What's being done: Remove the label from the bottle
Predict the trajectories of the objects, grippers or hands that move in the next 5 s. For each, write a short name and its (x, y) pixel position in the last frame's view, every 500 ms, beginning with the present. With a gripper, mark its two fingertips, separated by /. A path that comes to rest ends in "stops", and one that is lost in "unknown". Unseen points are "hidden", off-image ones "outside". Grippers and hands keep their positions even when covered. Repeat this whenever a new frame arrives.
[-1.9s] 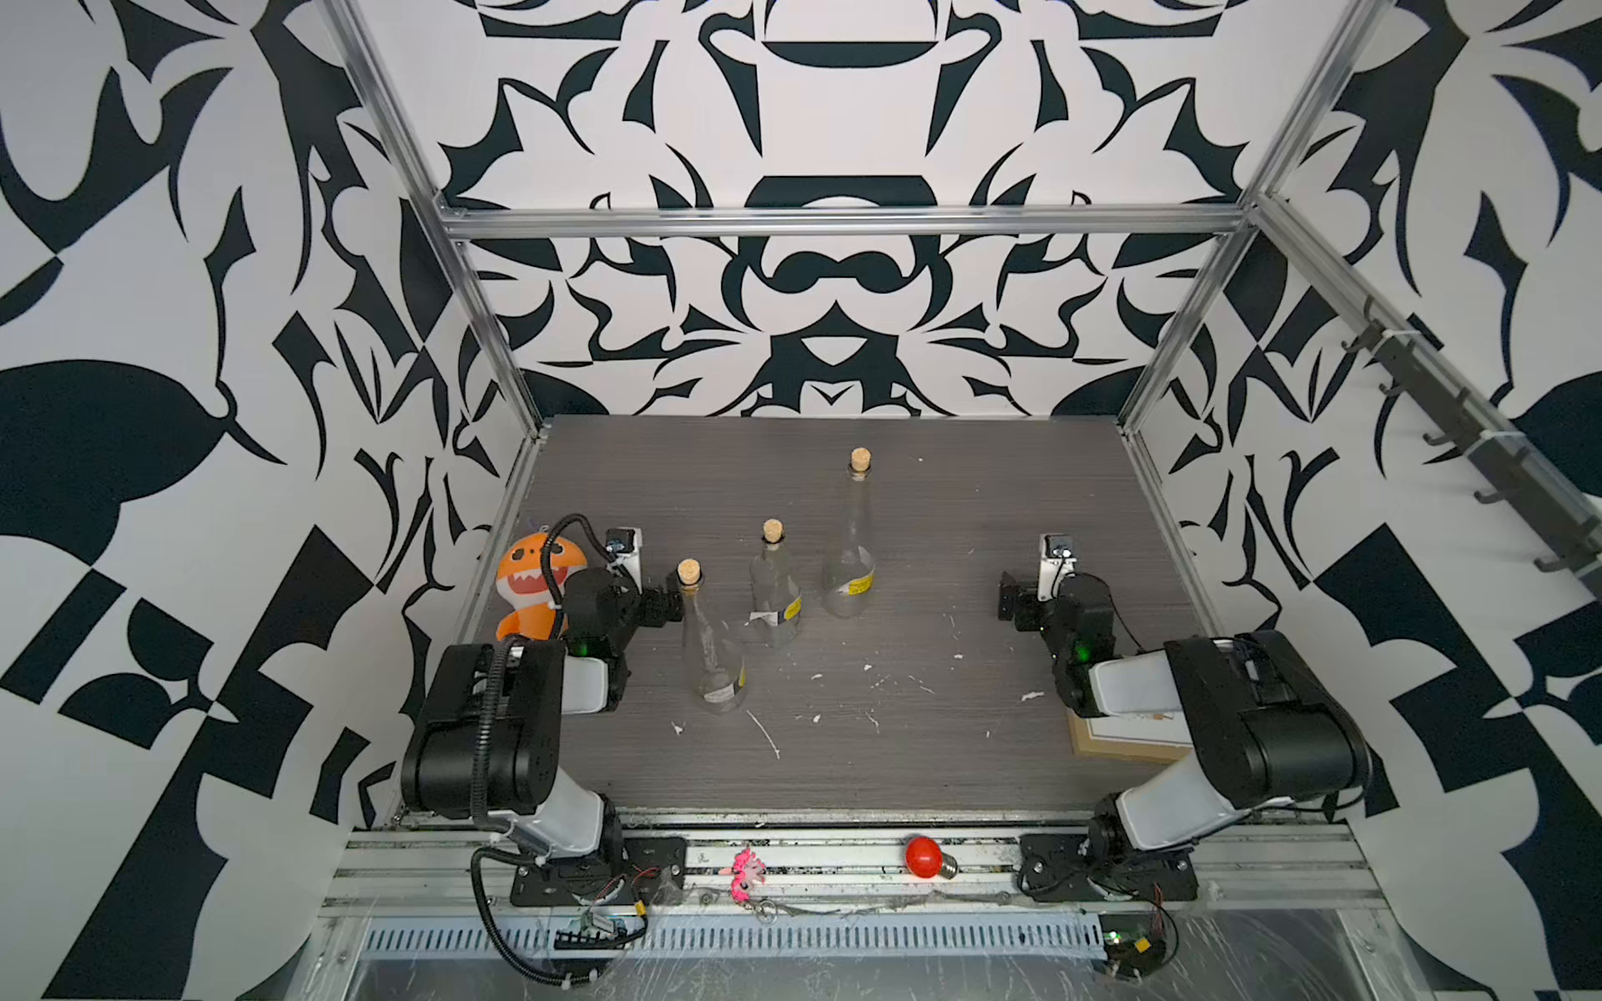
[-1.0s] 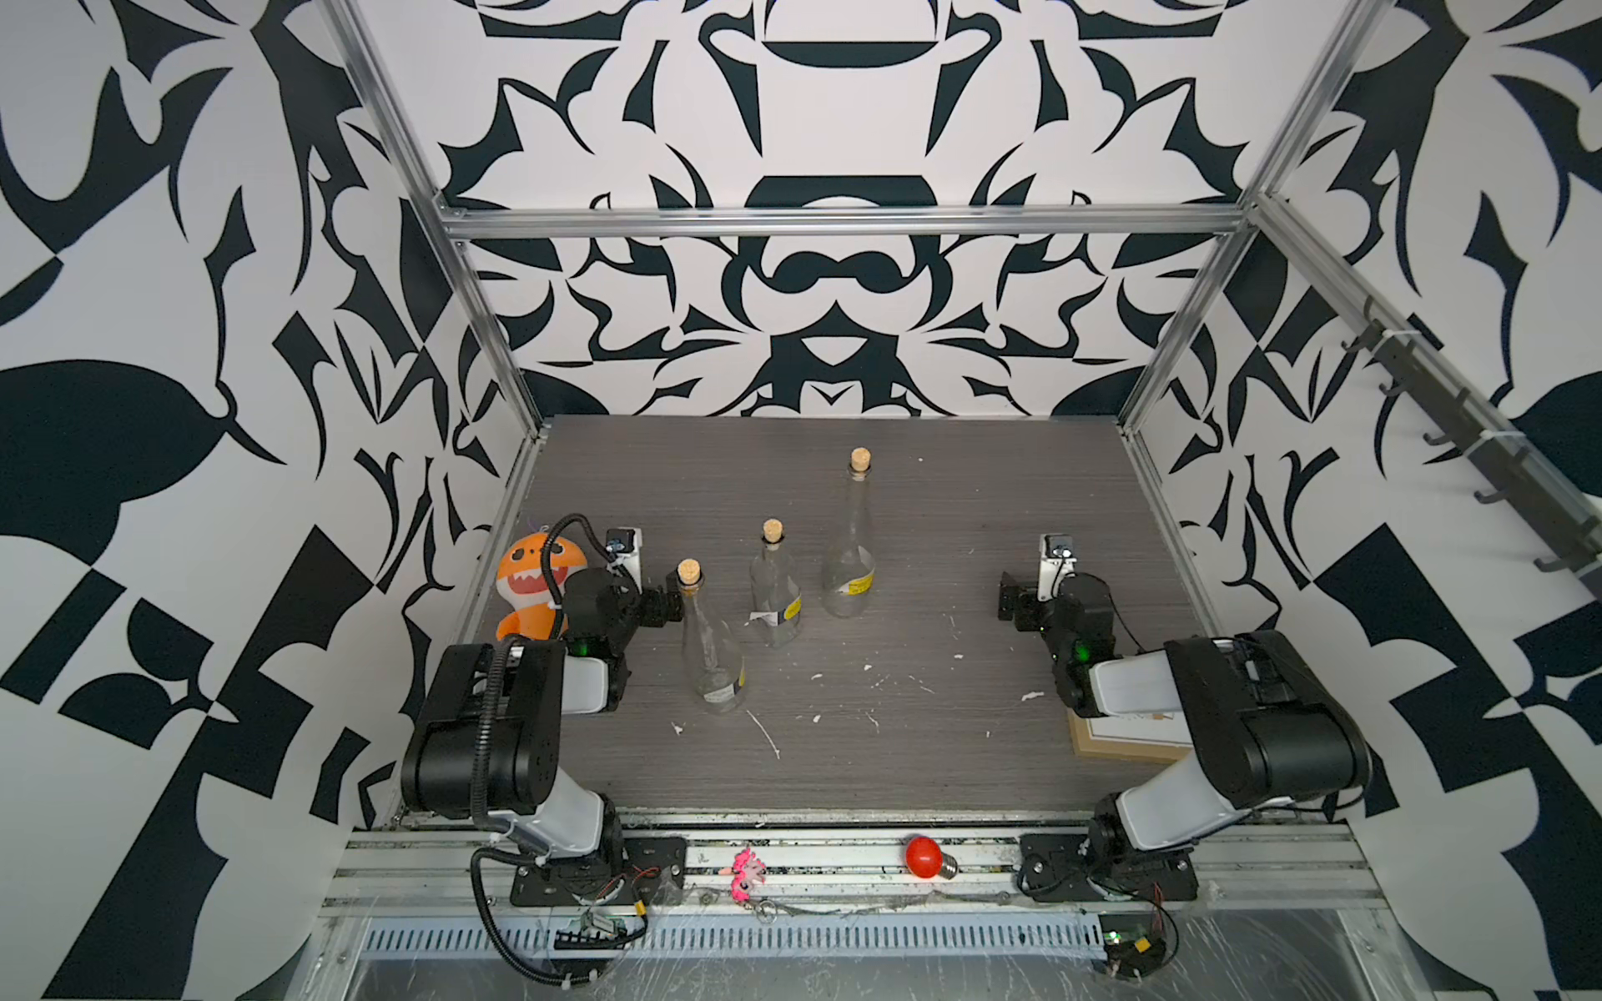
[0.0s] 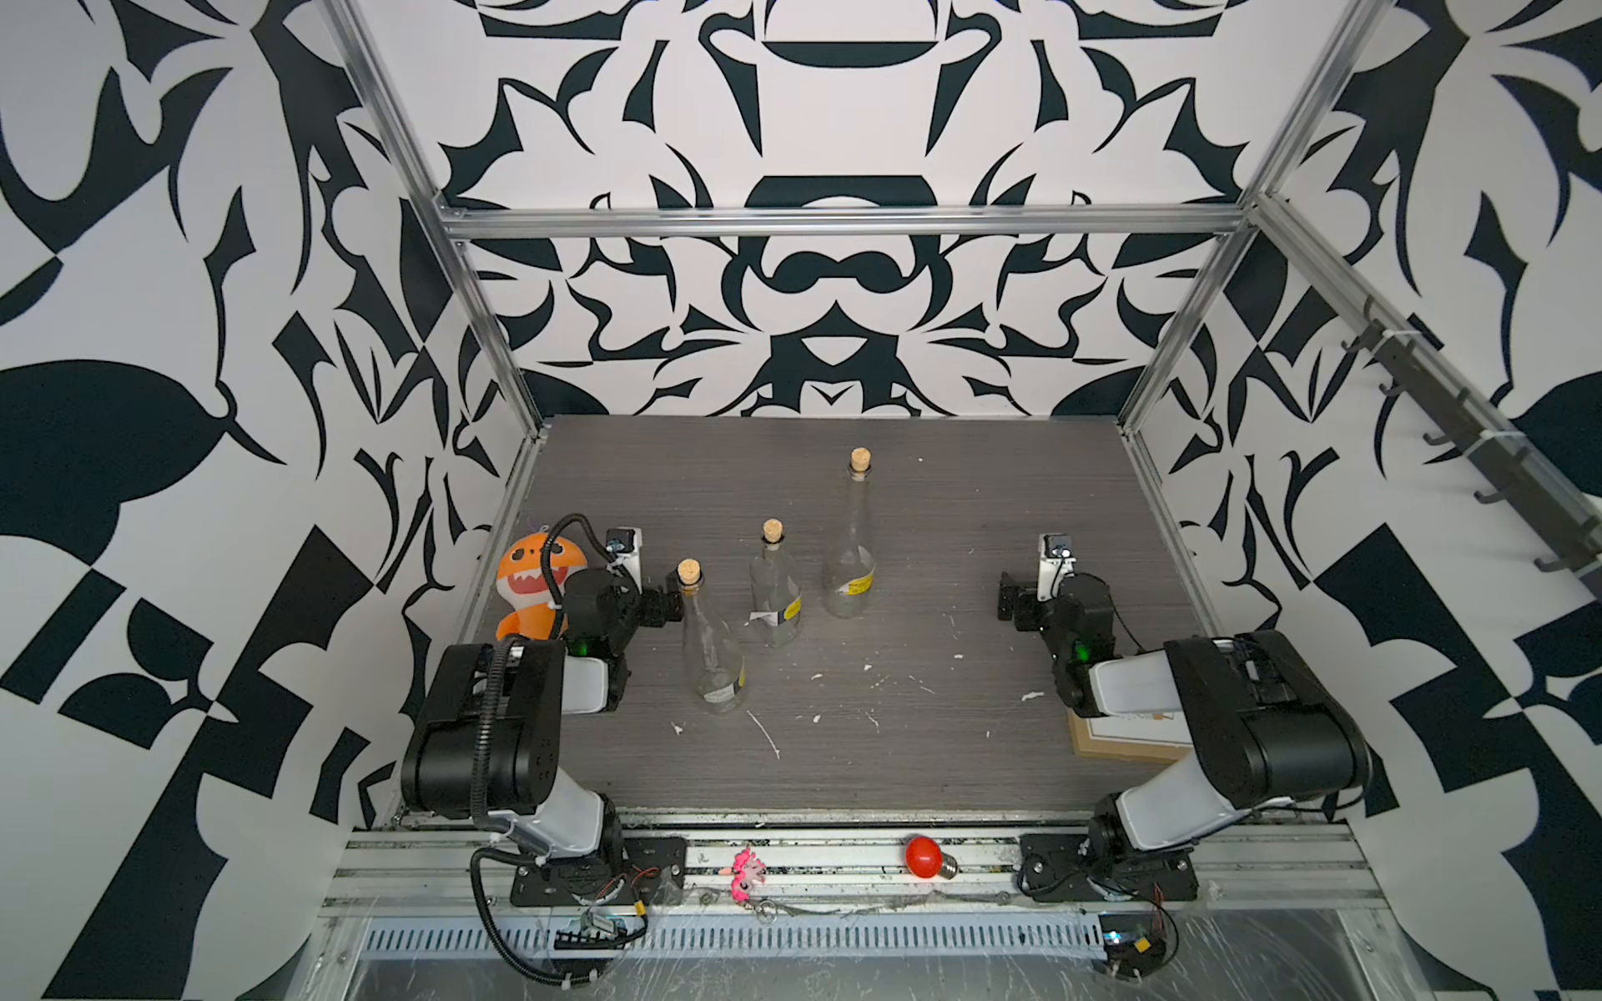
robot's left gripper: (622, 564)/(680, 568) (605, 554)/(666, 553) (529, 536)/(595, 506) (518, 564)/(591, 529) (534, 538)/(615, 522) (593, 505)/(666, 517) (637, 507)/(698, 538) (648, 521)/(705, 564) (617, 520)/(685, 549) (552, 530)/(638, 546) (545, 552)/(635, 572)
robot's right gripper: (1009, 572)/(1069, 572) (1009, 573)/(1069, 572) (1009, 571)/(1068, 571) (1017, 545)/(1071, 545) (1016, 480)/(1069, 476) (967, 486)/(1021, 469) (895, 490)/(939, 465) (842, 490)/(884, 465) (851, 502)/(899, 465) (747, 627)/(768, 563) (686, 634)/(707, 574)

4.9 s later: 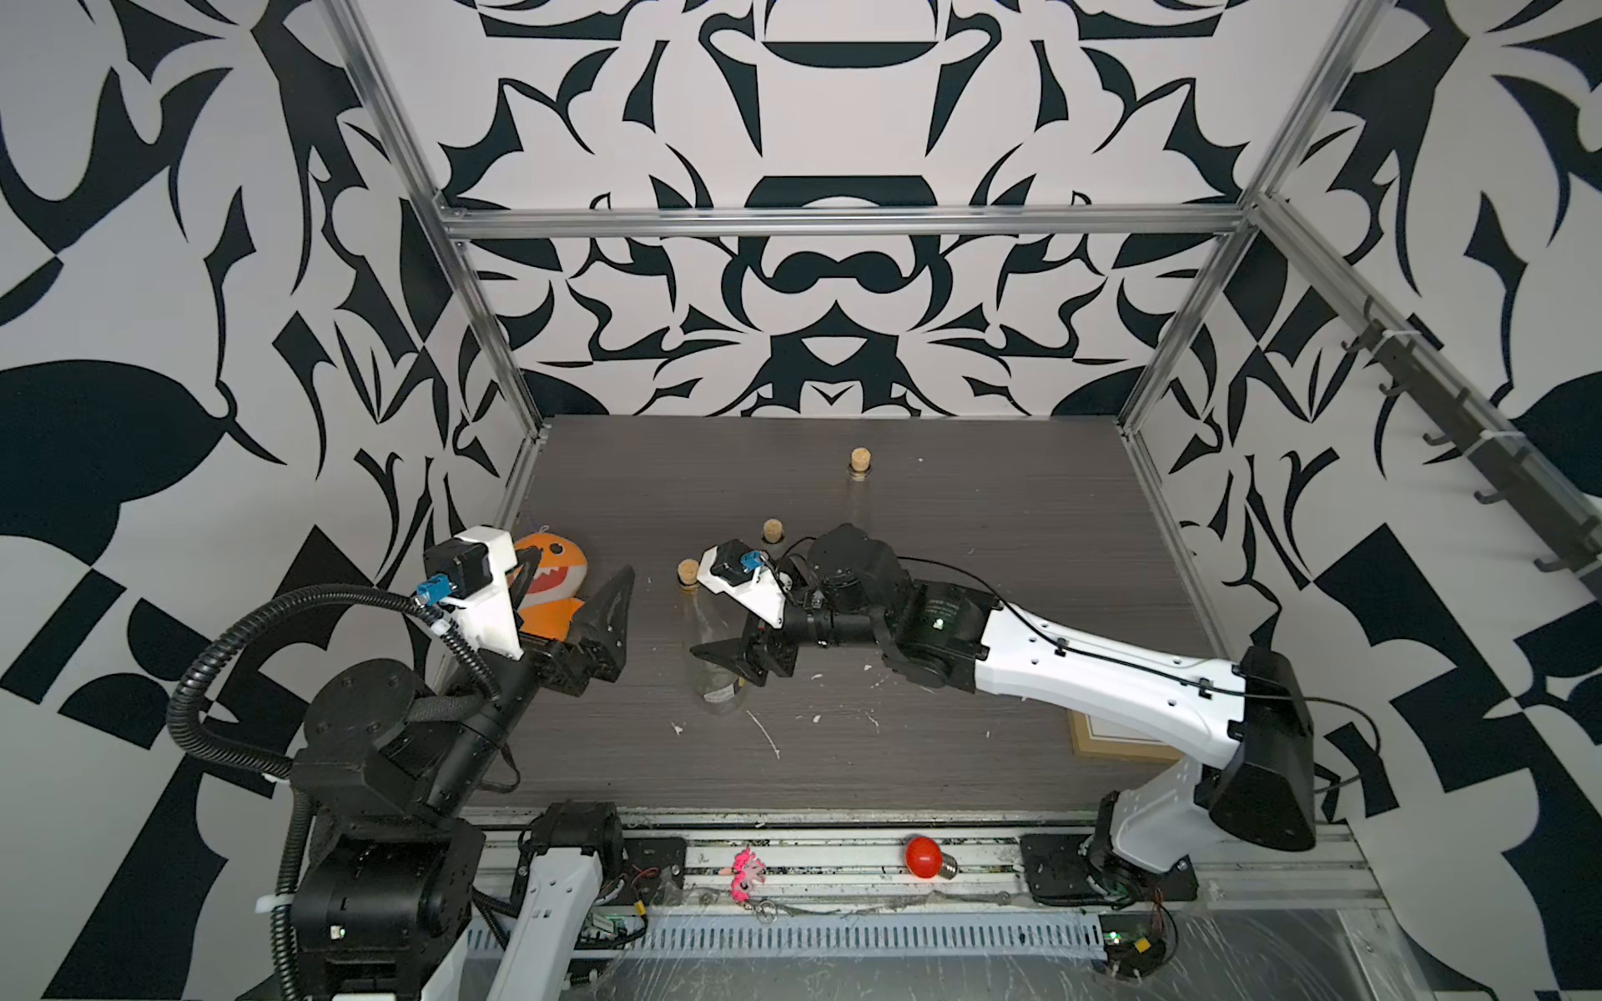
clear corked glass bottle: (711, 648) (711, 648) (711, 650) (738, 655) (803, 656) (861, 650) (878, 647) stops
robot's left gripper: (543, 547)/(633, 566) (549, 560)/(638, 583) (555, 560)/(642, 584) (576, 556)/(658, 590) (644, 531)/(702, 577) (672, 518)/(717, 558) (769, 542)/(808, 599) (812, 556)/(852, 620) (830, 561)/(865, 624) (854, 576)/(878, 643) (890, 576)/(907, 644)
robot's right gripper: (693, 644)/(712, 581) (667, 603)/(684, 564) (670, 593)/(680, 571) (695, 602)/(704, 580) (781, 612)/(791, 587) (849, 594)/(861, 573) (864, 590)/(876, 571) (872, 596)/(884, 576) (879, 605)/(899, 570) (910, 615)/(937, 568) (991, 613)/(1028, 575)

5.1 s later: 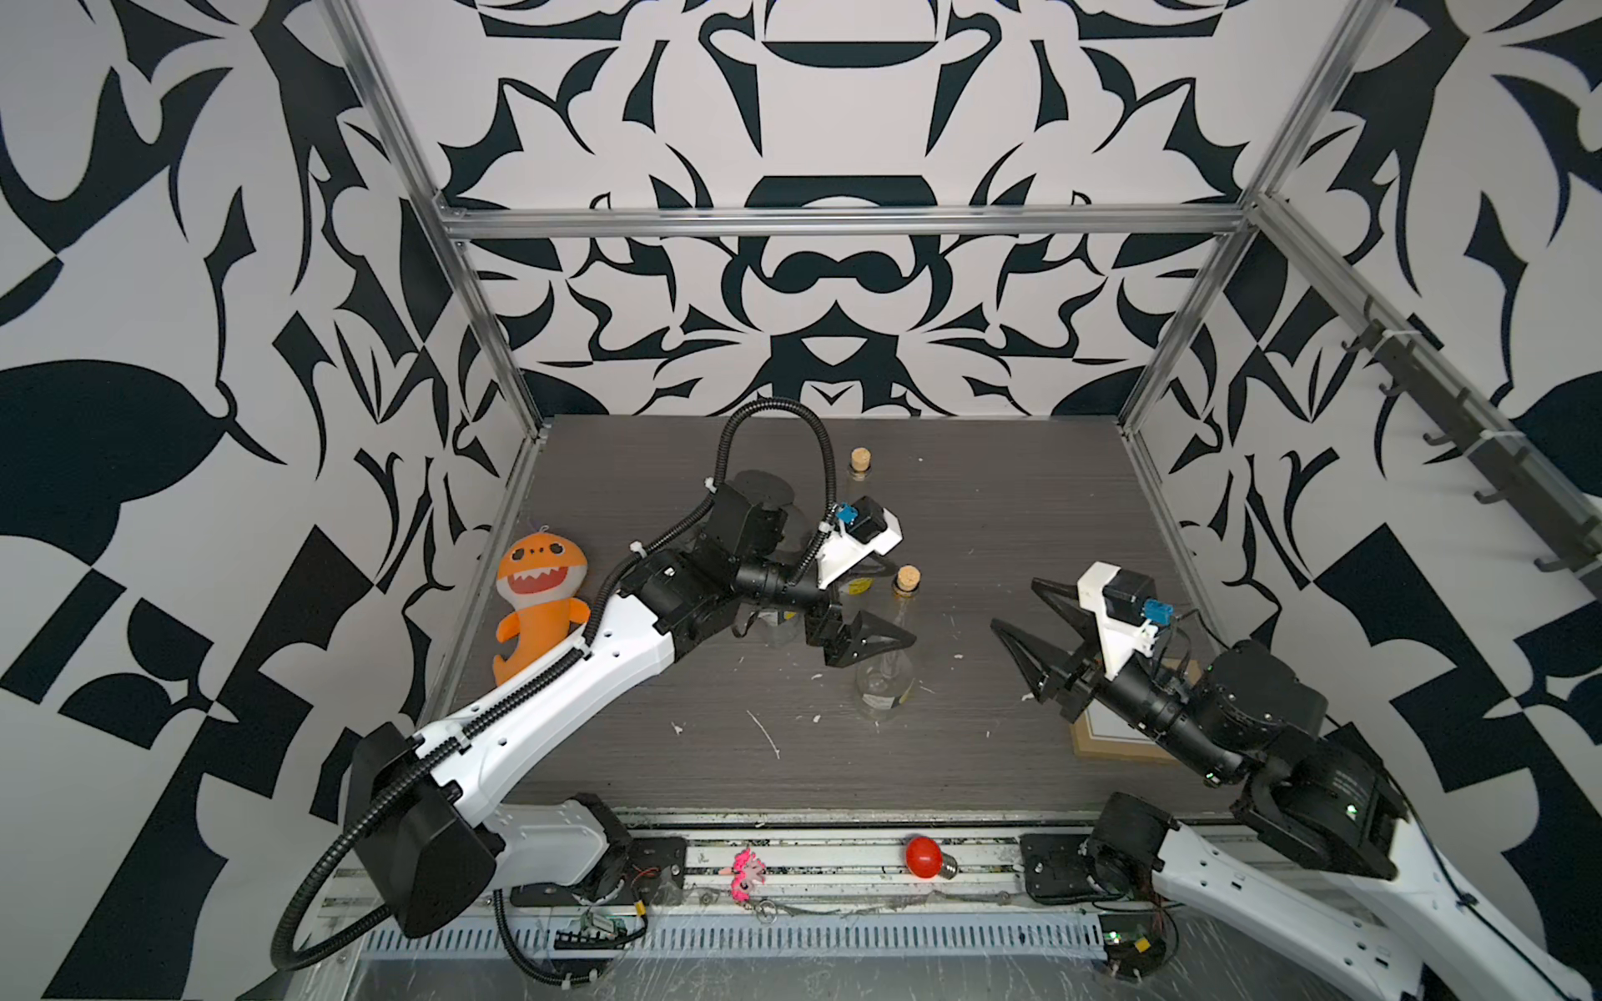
clear corked glass bottle: (886, 651) (886, 651) (886, 651) (887, 650) (872, 642) (853, 635) stops
robot's left gripper: (897, 572)/(913, 641) (913, 574)/(923, 641) (922, 578)/(927, 625) (921, 577)/(925, 598) (897, 568)/(907, 589) (881, 566)/(898, 585) (856, 544)/(878, 556) (861, 548)/(885, 557) (846, 545)/(871, 550) stops
robot's right gripper: (995, 621)/(1030, 584) (977, 635)/(1010, 599) (973, 641)/(1004, 605) (966, 647)/(996, 609) (945, 654)/(973, 617) (932, 646)/(961, 620) (929, 652)/(958, 638) (903, 661)/(928, 654) (885, 668)/(905, 659) (865, 679)/(881, 669) (865, 676)/(879, 669)

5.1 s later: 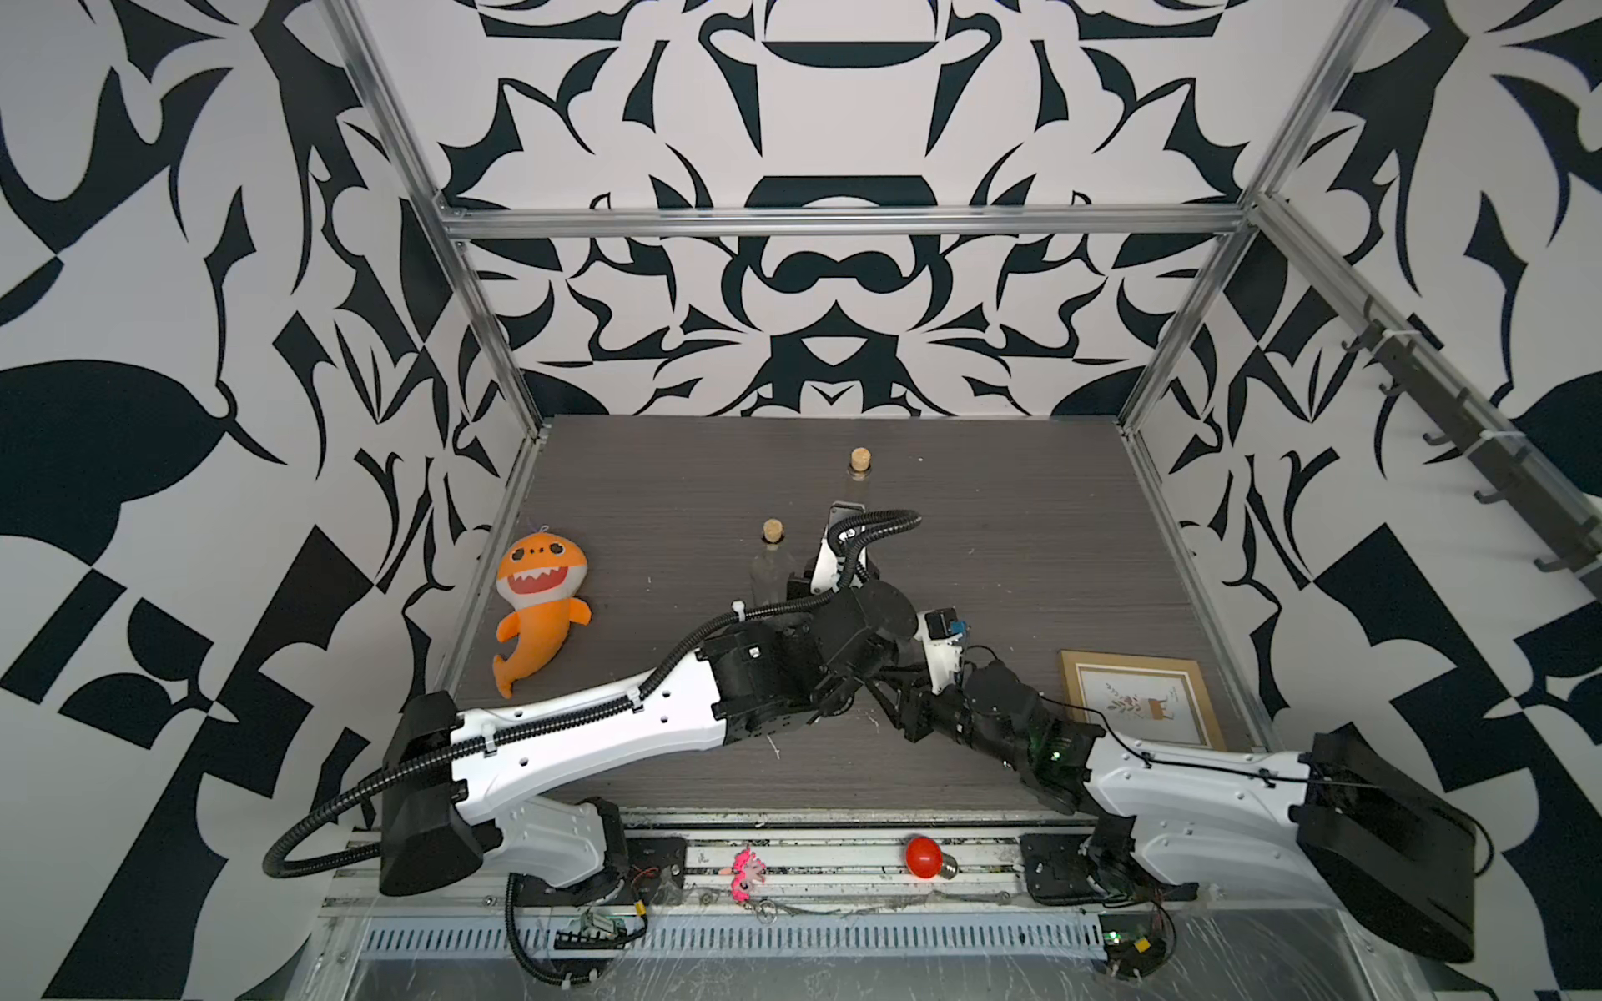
robot's left gripper: (839, 551)/(864, 554) (840, 551)/(865, 555) (842, 552)/(867, 557) (843, 554)/(868, 559) (848, 556)/(872, 562) (853, 560)/(878, 568) (863, 563)/(887, 572) stops

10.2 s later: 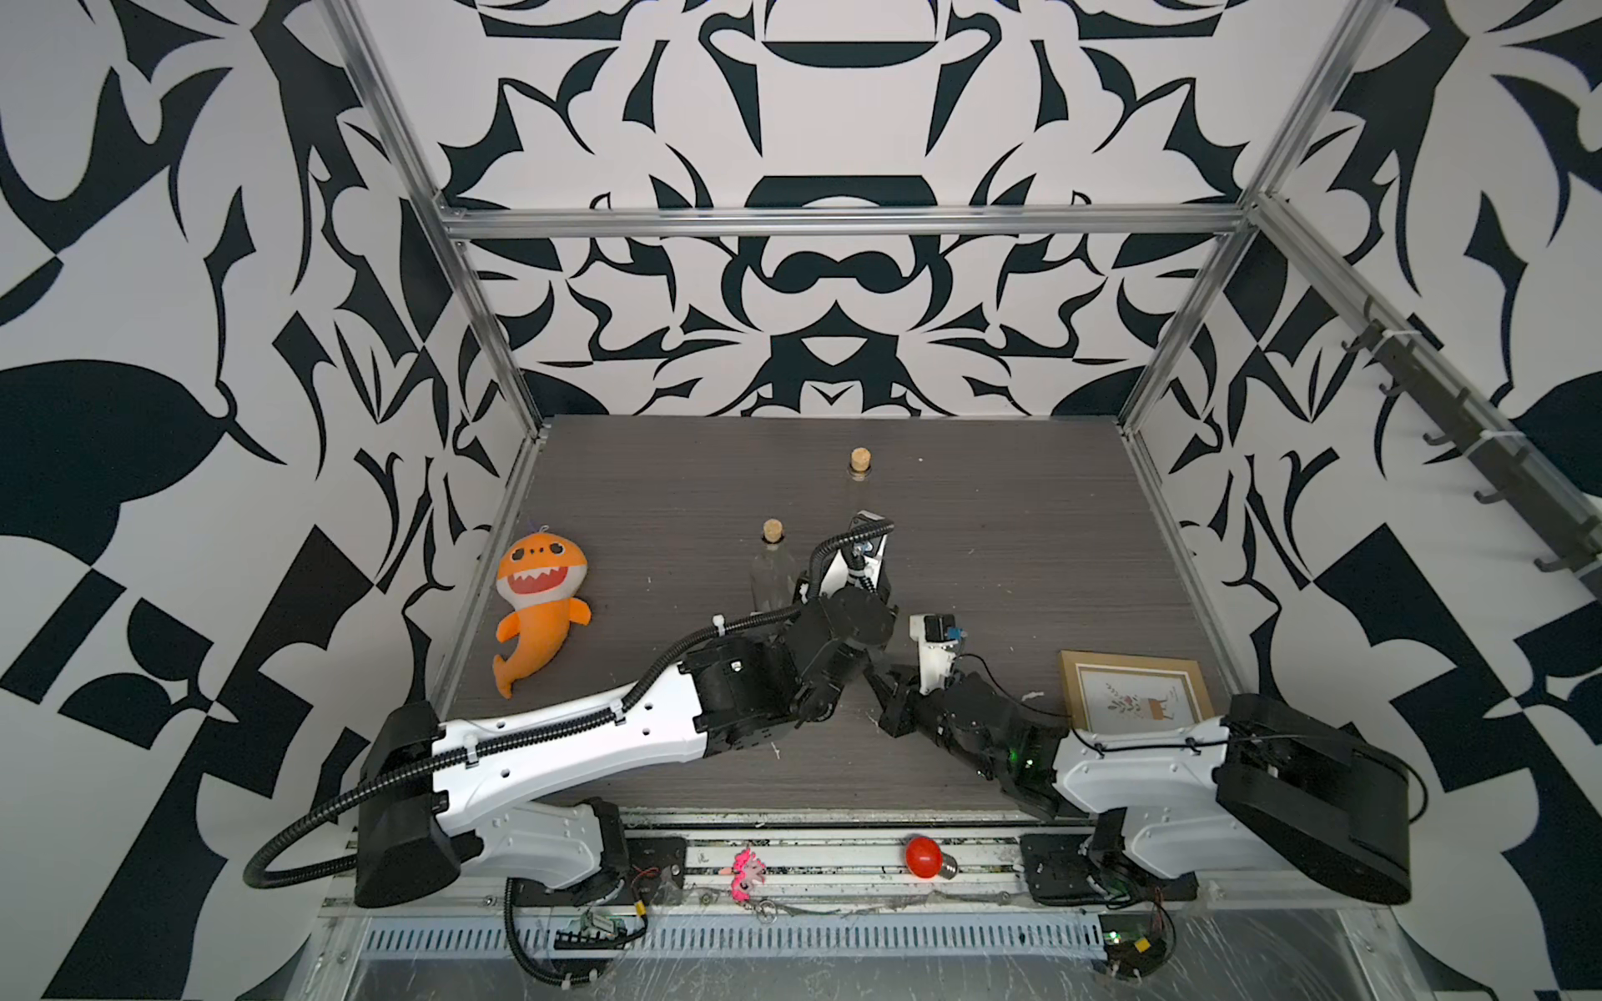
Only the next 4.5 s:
robot's right gripper: (864, 665)/(864, 665) (869, 672)/(869, 672) (870, 687)/(882, 682) (853, 688)/(863, 682) (861, 679)/(867, 677) (863, 673)/(863, 672) (873, 669)/(873, 669) (875, 678)/(875, 678) (873, 698)/(873, 698) (870, 704)/(873, 703)

